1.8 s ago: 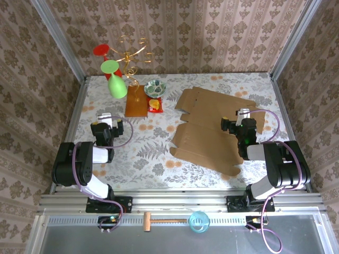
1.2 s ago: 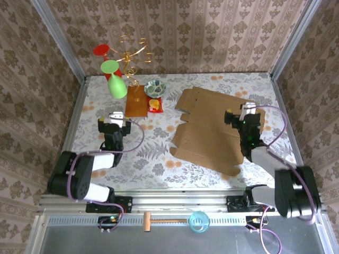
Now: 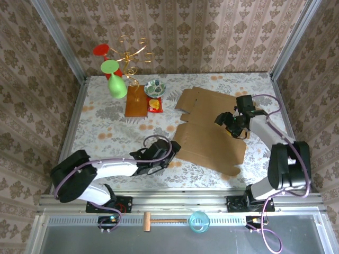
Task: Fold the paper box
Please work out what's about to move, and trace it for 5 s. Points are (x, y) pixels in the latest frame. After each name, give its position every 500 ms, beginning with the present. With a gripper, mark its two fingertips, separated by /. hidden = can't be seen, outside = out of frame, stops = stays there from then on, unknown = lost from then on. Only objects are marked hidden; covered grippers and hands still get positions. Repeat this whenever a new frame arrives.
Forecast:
brown cardboard box: (213, 129) (215, 128) (217, 125) (218, 121) (214, 107) (209, 99) (204, 97) (209, 97) (208, 86) (213, 51) (211, 53)
robot's left gripper: (172, 156)/(179, 147) (184, 158)/(189, 148) (184, 152)/(187, 146) (185, 140)/(185, 140) (184, 114)/(184, 114) (181, 101)/(181, 101) (180, 94)/(180, 94) (182, 89)/(182, 89) (180, 83)/(186, 77) (162, 74)/(168, 69) (157, 77)/(164, 76)
robot's right gripper: (217, 123)/(226, 131) (215, 124)/(223, 132) (214, 125)/(222, 133) (214, 124)/(221, 131) (228, 97)/(237, 105) (233, 103)/(242, 114) (208, 108)/(223, 112) (192, 113)/(210, 101) (210, 92)/(211, 92) (233, 61)/(234, 61) (245, 71)/(246, 71)

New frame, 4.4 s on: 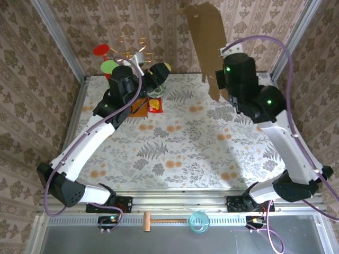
brown cardboard box: (213, 50) (211, 53) (209, 55) (208, 57) (208, 52) (214, 37) (227, 30) (243, 30) (244, 31) (243, 48) (242, 67)
robot's left gripper: (163, 72)/(169, 67) (158, 81)/(165, 79) (160, 66)/(167, 68) (162, 61)/(167, 65) (157, 59)/(163, 64) (137, 60)/(142, 60) (145, 73)/(150, 66) (175, 77)/(178, 66) (191, 76)/(189, 65) (193, 64)/(193, 64) (193, 66)/(194, 66)
robot's right gripper: (230, 64)/(231, 64) (244, 68)/(244, 68) (244, 76)/(244, 76) (243, 81)/(244, 81) (244, 81)/(244, 80) (246, 61)/(246, 61) (251, 44)/(252, 44) (254, 42)/(254, 42) (253, 44)/(253, 44) (255, 53)/(258, 54) (259, 96)/(271, 112)

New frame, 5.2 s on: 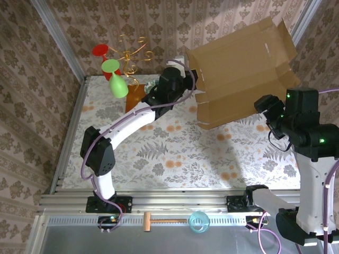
brown cardboard box: (242, 74) (212, 96) (213, 131) (212, 123) (211, 114) (210, 111) (209, 109) (211, 112) (215, 117) (219, 122) (219, 123)
robot's left gripper: (195, 71)/(195, 71) (188, 71)/(189, 71) (191, 93)/(192, 93) (185, 88)/(185, 88) (183, 80)/(183, 80) (182, 79)/(183, 79) (182, 79)/(182, 79) (181, 80)/(181, 80) (164, 80)/(177, 84) (180, 74)/(187, 71) (190, 89)/(195, 86)
robot's right gripper: (261, 104)/(272, 121) (258, 122)/(271, 141) (244, 93)/(250, 113) (236, 78)/(234, 97) (236, 65)/(231, 82) (230, 70)/(228, 77) (229, 74)/(226, 80) (226, 78)/(226, 78) (234, 84)/(234, 84) (230, 88)/(230, 89) (226, 91)/(226, 91)

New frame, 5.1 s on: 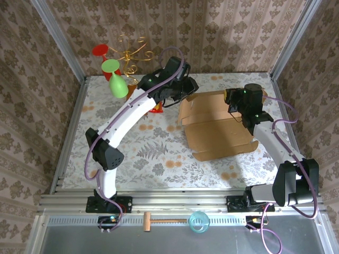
brown cardboard box: (218, 123) (218, 123) (217, 124) (215, 124) (214, 125) (213, 125) (211, 123) (209, 121) (207, 121) (207, 122) (209, 124)
robot's left gripper: (189, 92)/(195, 88) (189, 98)/(196, 93) (191, 101)/(197, 95) (192, 100)/(192, 99) (187, 100)/(187, 100) (187, 100)/(187, 100) (154, 104)/(156, 104) (159, 127)/(161, 125) (170, 120)/(173, 116) (171, 118)/(176, 114) (170, 117)/(175, 113)
robot's right gripper: (225, 91)/(225, 91) (223, 92)/(223, 92) (221, 93)/(221, 93) (220, 97)/(220, 98) (220, 93)/(218, 102) (215, 95)/(214, 98) (219, 89)/(219, 90) (221, 90)/(221, 91) stops

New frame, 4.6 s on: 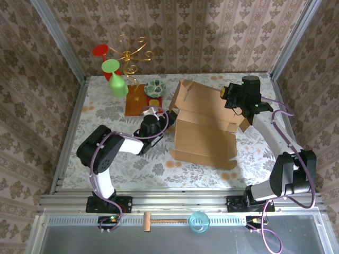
brown cardboard box: (207, 122) (210, 125) (210, 124) (211, 122) (215, 123) (217, 123) (220, 124) (221, 126) (219, 122) (215, 119) (214, 118)
robot's left gripper: (170, 117)/(175, 112) (169, 119)/(175, 115) (169, 119)/(175, 114) (177, 117)/(181, 114) (180, 119)/(187, 117) (167, 125)/(174, 122) (159, 121)/(167, 117) (164, 100)/(174, 94) (169, 112)/(180, 108) (165, 112)/(177, 108) (156, 111)/(163, 107)
robot's right gripper: (222, 91)/(222, 91) (224, 91)/(224, 91) (224, 90)/(224, 90) (225, 88)/(225, 88) (223, 86)/(223, 87) (218, 89)/(218, 89) (217, 91)/(217, 91) (218, 94)/(218, 94) (217, 94)/(217, 94) (216, 96)/(216, 96) (214, 94)/(214, 94)

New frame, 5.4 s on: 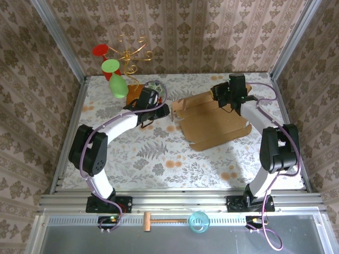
brown cardboard box: (213, 117) (213, 115) (214, 114) (214, 114) (214, 115) (215, 115) (215, 116) (216, 118) (212, 112) (207, 107) (206, 107)
robot's left gripper: (162, 112)/(167, 110) (159, 110)/(165, 109) (167, 108)/(174, 110) (171, 106)/(176, 108) (175, 108)/(180, 110) (169, 108)/(173, 112) (159, 104)/(164, 108) (154, 107)/(159, 110) (160, 105)/(165, 107) (160, 101)/(165, 105) (162, 104)/(166, 108)
robot's right gripper: (211, 91)/(211, 92) (208, 87)/(208, 87) (206, 85)/(206, 85) (206, 84)/(206, 85) (206, 84)/(206, 84) (205, 85)/(205, 85) (205, 85)/(205, 85) (205, 86)/(205, 86) (204, 84)/(204, 84) (202, 81)/(202, 81) (199, 84)/(199, 84)

